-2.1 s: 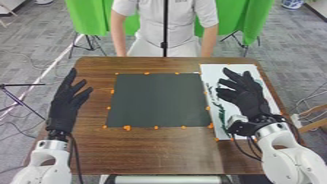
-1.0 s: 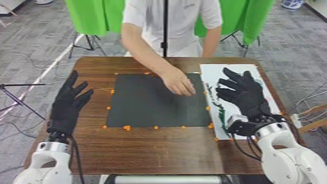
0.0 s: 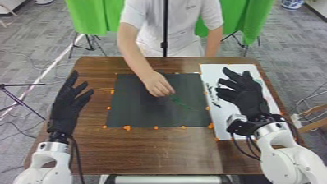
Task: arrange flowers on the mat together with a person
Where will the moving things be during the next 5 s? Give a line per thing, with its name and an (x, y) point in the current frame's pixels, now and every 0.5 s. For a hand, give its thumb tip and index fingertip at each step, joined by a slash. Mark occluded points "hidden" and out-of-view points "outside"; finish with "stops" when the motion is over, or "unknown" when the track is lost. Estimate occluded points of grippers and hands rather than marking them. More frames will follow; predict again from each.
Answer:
green leafy stem: (181, 103) (119, 107) (126, 112) stops
branching sprig with buds: hidden hidden hidden hidden (266, 123) (266, 123) (266, 123) (267, 124) (268, 115) (223, 102) (170, 104)
left robot hand: (93, 90)/(87, 83) (92, 91)/(87, 84) (92, 92)/(87, 84) (92, 92)/(87, 84) (93, 92)/(87, 85) (94, 94)/(88, 86) (94, 94)/(89, 86) (94, 94)/(88, 86) (93, 94)/(87, 86) (88, 94)/(82, 86) (86, 93)/(80, 85)
right robot hand: (216, 90)/(219, 80) (217, 90)/(220, 80) (217, 90)/(220, 80) (218, 90)/(221, 81) (248, 90)/(249, 80) (266, 108)/(270, 96) (268, 122)/(276, 113) (270, 126)/(276, 118) (271, 117)/(278, 112) (224, 102)/(230, 97) (173, 104)/(177, 99)
person's hand: (173, 91)/(170, 95) (123, 97)/(122, 103) (128, 101)/(129, 109) (132, 44)/(130, 51) outside outside outside outside outside outside outside

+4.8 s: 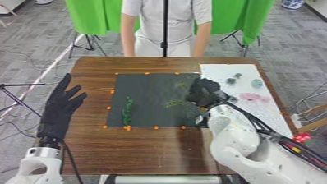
branching sprig with buds: (184, 98) (150, 112) (152, 112) (151, 114) stops
dark forked stem: hidden (213, 95) (213, 95) (213, 95) (213, 95) hidden hidden (213, 95) (213, 95) (197, 101) (185, 110)
left robot hand: (86, 94)/(80, 86) (86, 93)/(81, 84) (88, 91)/(82, 83) (90, 90)/(84, 81) (90, 90)/(84, 82) (88, 94)/(82, 85) (89, 98)/(83, 90) (91, 102)/(85, 95) stops
right robot hand: (186, 99)/(191, 94) (154, 112)/(156, 106) (152, 111)/(155, 105) (149, 113)/(152, 106) (142, 108)/(149, 99) (153, 83)/(150, 75) (184, 85)/(182, 76) (218, 95)/(223, 85) (221, 97)/(225, 87) (219, 97)/(222, 88) (218, 97)/(222, 88)
person's hand: outside outside outside outside outside outside outside (133, 39)/(130, 48) (197, 77)/(194, 84) (194, 93)/(191, 98) (183, 103)/(178, 108)

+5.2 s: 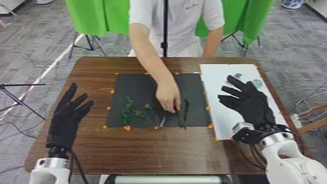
blue flower: hidden hidden (232, 99) (232, 99) (234, 99) (227, 95) (148, 101) (112, 114) (110, 122) (113, 126) (117, 129)
left robot hand: (93, 102)/(87, 94) (94, 102)/(87, 94) (94, 101)/(87, 94) (92, 100)/(86, 93) (92, 99)/(86, 91) (90, 97)/(84, 89) (87, 86)/(80, 78) (86, 77)/(79, 68) (85, 74)/(78, 65) (85, 74)/(78, 65) (88, 74)/(81, 65)
right robot hand: (218, 97)/(222, 88) (224, 100)/(226, 91) (236, 96)/(241, 87) (231, 102)/(236, 91) (231, 103)/(235, 95) (227, 99)/(226, 93) (149, 105)/(147, 97) (113, 116)/(108, 106) (109, 121)/(105, 106) (110, 121)/(107, 102) (120, 106)/(112, 91)
person's hand: (179, 107)/(174, 112) (141, 40)/(138, 45) outside outside outside outside outside outside outside outside outside

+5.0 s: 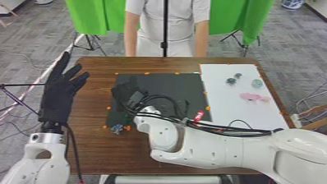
blue flower: (117, 129) (117, 129) (117, 129) hidden hidden hidden (121, 119) stops
left robot hand: (88, 74)/(81, 65) (80, 81)/(72, 72) (76, 80)/(68, 71) (77, 78)/(69, 70) (79, 77)/(71, 68) (80, 78)/(73, 69) (81, 81)/(73, 73) (74, 87)/(66, 79) (74, 94)/(67, 86) (78, 98)/(71, 91) (81, 99)/(74, 91)
right robot hand: (120, 106)/(112, 91) (101, 107)/(105, 91) (111, 145)/(112, 128) (110, 145)/(110, 128) (110, 138)/(112, 122) (111, 134)/(112, 117) (106, 124)/(108, 110) (151, 79)/(143, 68) (206, 79)/(208, 70) (226, 99)/(229, 89) (225, 102)/(229, 93)

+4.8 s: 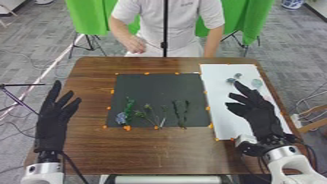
large pink flower: hidden hidden (225, 79) (151, 77) (130, 89) (130, 91) stops
left robot hand: (80, 99)/(73, 91) (83, 99)/(75, 91) (85, 100)/(78, 92) (86, 101)/(79, 93) (87, 101)/(80, 93) (88, 101)/(80, 93) (88, 100)/(81, 92) (88, 98)/(79, 91) (86, 98)/(79, 90) (86, 98)/(78, 90) (85, 99)/(76, 91)
right robot hand: (226, 105)/(229, 95) (225, 99)/(227, 90) (223, 97)/(226, 88) (222, 98)/(224, 89) (221, 99)/(224, 89) (223, 101)/(225, 91) (254, 89)/(260, 80) (262, 91)/(272, 83) (259, 98)/(268, 92) (253, 102)/(257, 96) (213, 104)/(214, 97)
person's hand: (145, 44)/(143, 51) (224, 81)/(224, 87) (225, 77)/(225, 83) (148, 71)/(147, 77) (128, 82)/(126, 87) (135, 55)/(133, 60) outside outside outside outside outside

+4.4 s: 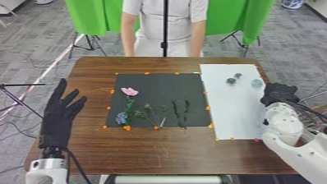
dark blue flower: (231, 81) (231, 81) (231, 81) (231, 81) (231, 81) (231, 81) (231, 81) hidden (231, 81) (231, 81) (214, 80)
left robot hand: (86, 98)/(78, 90) (85, 99)/(77, 91) (84, 100)/(75, 92) (82, 101)/(74, 94) (84, 101)/(76, 94) (86, 101)/(78, 94) (88, 101)/(81, 94) (90, 100)/(83, 93) (91, 101)/(84, 94) stops
right robot hand: (261, 101)/(266, 96) (221, 103)/(223, 97) (181, 105)/(180, 98) (141, 107)/(137, 99) (136, 103)/(135, 93) (131, 99)/(132, 87) (146, 95)/(149, 83) (190, 92)/(193, 81) (217, 99)/(221, 89) (218, 99)/(222, 89) (215, 96)/(218, 87)
person's hand: outside outside outside outside outside outside outside outside (130, 43)/(128, 50) (223, 75)/(220, 79) (219, 77)/(216, 83)

